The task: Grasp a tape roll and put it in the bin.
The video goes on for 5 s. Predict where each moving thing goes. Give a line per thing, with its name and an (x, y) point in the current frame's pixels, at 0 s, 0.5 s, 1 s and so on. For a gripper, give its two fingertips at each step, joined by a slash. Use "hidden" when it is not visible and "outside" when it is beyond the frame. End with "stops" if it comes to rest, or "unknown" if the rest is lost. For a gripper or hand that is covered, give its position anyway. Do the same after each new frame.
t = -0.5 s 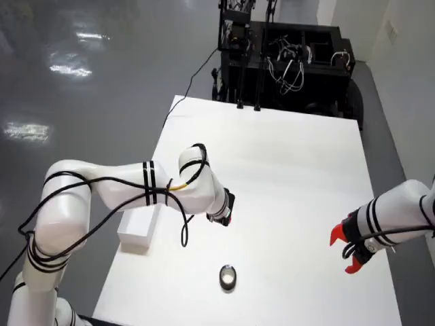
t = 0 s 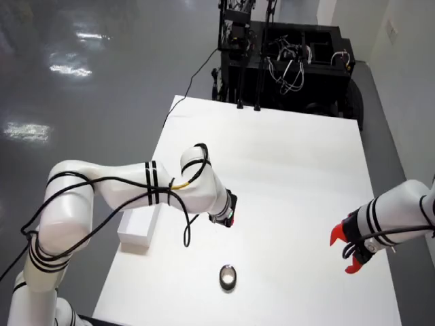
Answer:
gripper: (231, 223)/(231, 223) (232, 228)/(229, 239) (227, 235)/(223, 260) (222, 246)/(220, 272) (226, 265)/(224, 291) (228, 277)/(225, 303) (233, 277)/(230, 302) (233, 268)/(230, 292) (232, 261)/(229, 284) (235, 268)/(231, 292) (232, 278)/(230, 288)

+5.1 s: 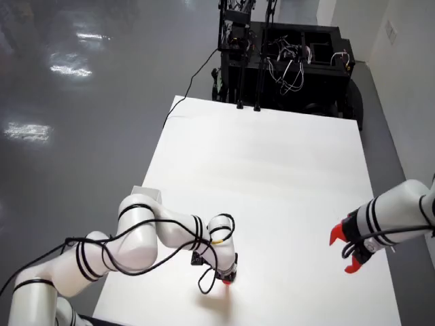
black tape roll: hidden hidden hidden hidden hidden hidden (136, 230) (140, 222) (140, 212) (141, 209) (141, 209)
gripper: (231, 282)/(230, 284) (228, 270)/(228, 271) (204, 213)/(204, 214) (174, 186)/(174, 186) (147, 179)/(147, 180) (136, 185)/(136, 186) (132, 179)/(134, 196) (134, 185)/(134, 191) (158, 196)/(158, 197) (197, 213)/(197, 213) (232, 233)/(232, 234)

